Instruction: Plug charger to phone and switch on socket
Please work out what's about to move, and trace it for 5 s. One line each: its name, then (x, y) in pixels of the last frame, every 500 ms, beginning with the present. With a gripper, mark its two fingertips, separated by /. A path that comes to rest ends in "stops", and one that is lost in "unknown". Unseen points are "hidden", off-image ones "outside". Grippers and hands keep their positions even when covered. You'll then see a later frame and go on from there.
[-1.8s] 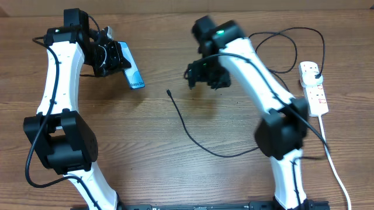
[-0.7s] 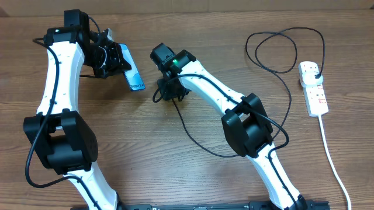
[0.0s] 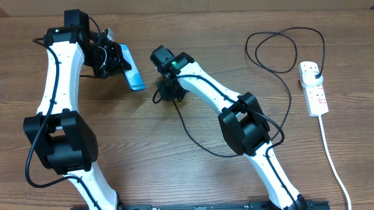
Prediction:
Galaxy S24+ smartphone: (131, 67) (131, 67) (133, 65) (131, 48) (130, 34) (130, 34) (131, 34) (131, 34) (132, 34) (134, 34) (135, 33)
black charger cable plug: (169, 93) (169, 93) (167, 94) (163, 77) (159, 64) (152, 68) (148, 68) (149, 68) (149, 67) stops
robot's left gripper: (129, 67)/(129, 67) (129, 67)/(129, 67) (132, 65)/(132, 65) (134, 37)/(134, 37) (131, 35)/(131, 35) (131, 35)/(131, 35) (133, 35)/(133, 35) (133, 35)/(133, 35) (133, 35)/(133, 35) (135, 35)/(135, 34) (137, 34)/(137, 34)
robot's right gripper: (170, 96)/(174, 95) (170, 96)/(174, 95) (169, 97)/(169, 97) (175, 70)/(175, 70) (159, 73)/(159, 73) (155, 74)/(155, 74) stops

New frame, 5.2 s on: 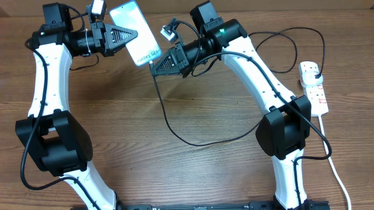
Galaxy S24+ smartphone: (136, 33) (139, 34) (141, 34) (143, 34) (144, 34) (146, 35) (148, 35) (148, 35) (148, 35) (150, 51) (155, 54)
black charger cable plug: (152, 67) (154, 67) (157, 68) (158, 68) (159, 69) (159, 70) (160, 71) (165, 75) (171, 80) (189, 71) (198, 77)
robot's left gripper: (137, 34)/(137, 34) (141, 35)/(141, 35) (144, 35)/(144, 35) (145, 35)/(145, 35) (146, 35)/(146, 35) (146, 35)/(146, 35) (150, 36)/(150, 36) (151, 36)/(151, 36) (151, 36)/(151, 36) (151, 55)/(151, 55) (173, 70)/(173, 70)
robot's right gripper: (155, 72)/(155, 72) (157, 72)/(157, 72) (159, 73)/(159, 73) (160, 74)/(160, 74) (161, 75)/(161, 75) (162, 76)/(162, 76) (162, 77)/(162, 77) (170, 75)/(170, 75) (174, 87)/(174, 87) (191, 77)/(191, 77) (203, 76)/(203, 76)

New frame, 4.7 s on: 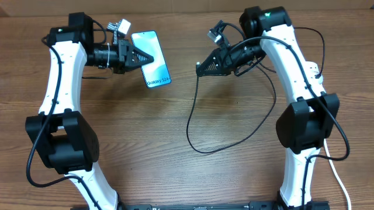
Galaxy S24+ smartphone: (151, 59) (158, 51) (169, 48) (176, 50) (177, 49) (177, 49) stops
black charger cable plug: (198, 67) (198, 85) (191, 94) (187, 92) (188, 90) (184, 89) (184, 88) (185, 87) stops
robot's left gripper: (153, 59)/(153, 59) (174, 62)/(174, 62) (176, 50)/(176, 50) (178, 50)/(178, 50) (178, 50)/(178, 50) (180, 51)/(180, 50) stops
robot's right gripper: (199, 73)/(199, 73) (208, 91)/(208, 91) (182, 104)/(182, 104) (194, 95)/(194, 95) (191, 95)/(191, 95) (185, 95)/(185, 95) (185, 95)/(185, 95) (186, 93)/(186, 93) stops

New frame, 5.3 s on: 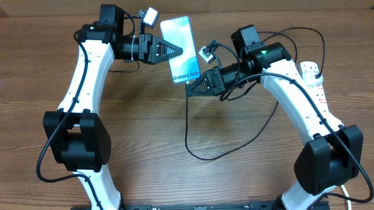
Galaxy S24+ smartphone: (181, 50) (182, 50) (163, 50) (153, 63) (148, 66) stops
black charger cable plug: (188, 87) (189, 88) (193, 95) (202, 106) (208, 126) (207, 137) (200, 142) (199, 141) (199, 141) (200, 144) (200, 144)
robot's left gripper: (182, 51)/(182, 51) (184, 52)/(184, 52) (165, 51)/(165, 51) (153, 63)/(153, 63) (146, 66)/(147, 66) stops
robot's right gripper: (188, 93)/(188, 93) (190, 94)/(190, 94) (194, 101)/(194, 101) (204, 113)/(204, 113) (213, 130)/(213, 130) (208, 141)/(223, 138) (202, 146)/(228, 142) (204, 146)/(223, 141) (201, 142)/(207, 140) (197, 146)/(204, 143) (200, 146)/(204, 144)

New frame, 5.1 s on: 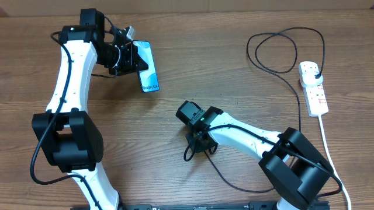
Galaxy S24+ smartphone: (146, 67) (147, 66) (156, 57) (165, 47) (168, 48) (170, 49) (173, 50) (176, 51) stops
black charger cable plug: (200, 144) (199, 144) (193, 118) (187, 93) (186, 92) (185, 90) stops
robot's left gripper: (146, 66)/(146, 66) (148, 66)/(148, 66) (164, 53)/(164, 53) (167, 48)/(167, 48) (171, 50)/(171, 50) (173, 50)/(173, 50) (174, 51)/(174, 51) (179, 52)/(179, 52) stops
robot's right gripper: (200, 145)/(204, 144) (201, 145)/(201, 145) (189, 113)/(189, 113) (188, 98)/(188, 98) (187, 97)/(187, 97) (185, 95)/(185, 95) stops

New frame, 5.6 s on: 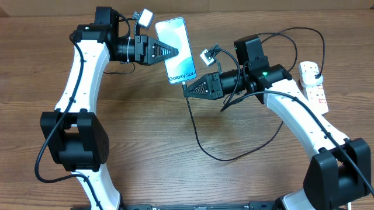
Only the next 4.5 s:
Galaxy S24+ smartphone: (176, 51) (176, 51) (176, 51) (176, 50) (175, 49) (174, 49) (171, 48) (168, 46) stops
black charger cable plug: (185, 88) (185, 88) (185, 88) (185, 87) (185, 86) (184, 85) (181, 84) (178, 83) (176, 81) (175, 79)
robot's left gripper: (177, 52)/(177, 52) (177, 52)/(177, 52) (178, 52)/(178, 52) (178, 51)/(178, 51) (177, 50)/(177, 50) (177, 50)/(177, 50) (173, 49)/(173, 49) (170, 48)/(170, 48) (169, 47)/(169, 47) (164, 46)/(164, 45)
robot's right gripper: (186, 93)/(186, 93) (186, 93)/(186, 93) (186, 93)/(186, 93) (185, 91)/(185, 91) (187, 90)/(187, 90) (187, 89)/(187, 89) (186, 85)/(186, 85) (180, 85)/(180, 85) (175, 85)/(175, 85) (177, 79)/(177, 79)

